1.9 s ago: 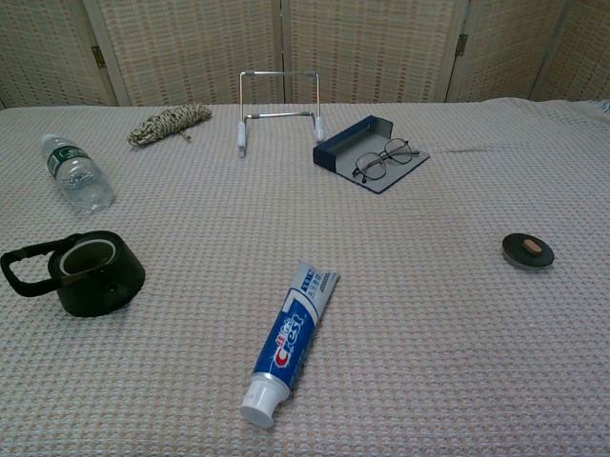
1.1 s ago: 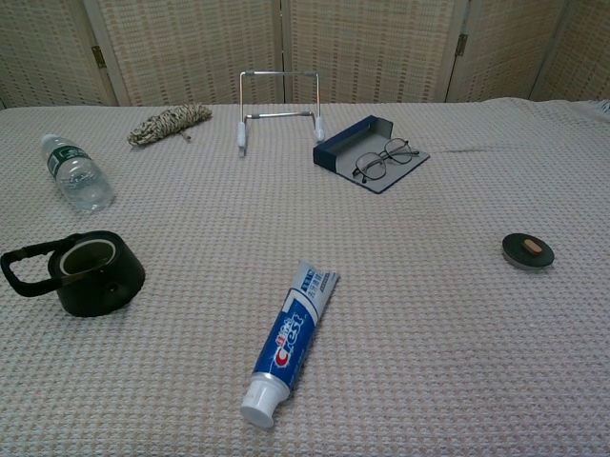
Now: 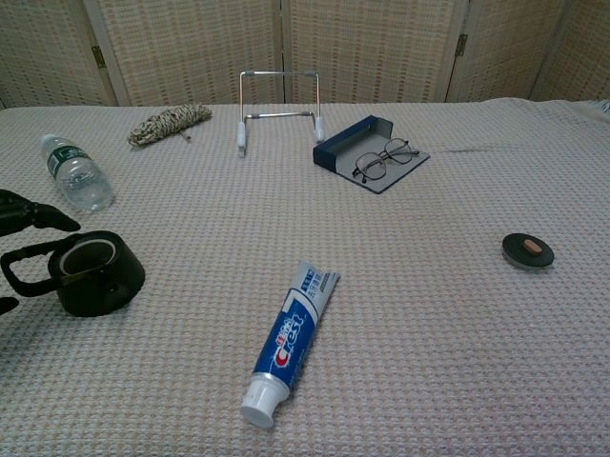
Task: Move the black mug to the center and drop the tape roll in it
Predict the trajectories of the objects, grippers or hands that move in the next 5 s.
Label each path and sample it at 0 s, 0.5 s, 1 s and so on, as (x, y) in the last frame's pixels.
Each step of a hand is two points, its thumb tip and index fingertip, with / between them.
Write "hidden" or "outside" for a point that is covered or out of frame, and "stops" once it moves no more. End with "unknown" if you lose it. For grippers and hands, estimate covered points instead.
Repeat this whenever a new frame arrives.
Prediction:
black teapot-like mug with handle: (91, 273) (91, 272) (91, 271) (92, 269) (96, 271) (145, 235) (217, 207) (268, 198) (268, 201) stops
left robot hand: (16, 303)/(78, 228) (26, 282)/(57, 250) (42, 264)/(62, 250) (44, 252)/(61, 247) (57, 223)/(78, 211) (113, 177)/(134, 164) (196, 150)/(215, 140) (255, 145)/(271, 137) (262, 160)/(296, 125) (233, 172)/(282, 103) (133, 145)/(170, 78)

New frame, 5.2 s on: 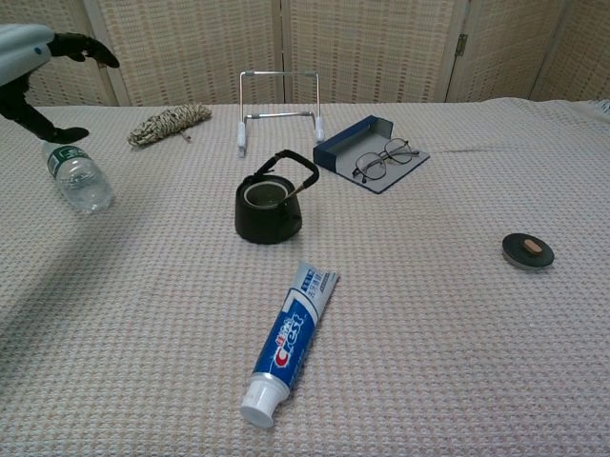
round black lid with wooden knob: (528, 251) (528, 251) (528, 251) (528, 251) (528, 251) (527, 251) (529, 251) (527, 243) (464, 199) (351, 164) (281, 173)
right robot hand: outside outside (567, 172)/(580, 114) (554, 254)/(506, 211) (543, 265)/(501, 232) (542, 268)/(500, 236) (540, 270)/(500, 237) (538, 262)/(500, 231) (476, 215)/(436, 187) (362, 177)/(323, 154) (288, 185)/(256, 165)

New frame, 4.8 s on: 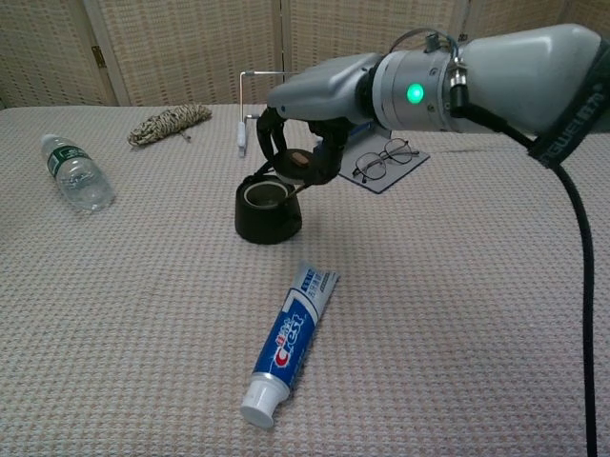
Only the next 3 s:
round black lid with wooden knob: (296, 166) (269, 179) (266, 184) (265, 191) stops
right robot hand: (305, 179)/(270, 158) (276, 190)/(245, 170) (273, 193)/(239, 171) (274, 198)/(225, 161) (277, 214)/(226, 176) (320, 194)/(265, 149) (381, 149)/(324, 93)

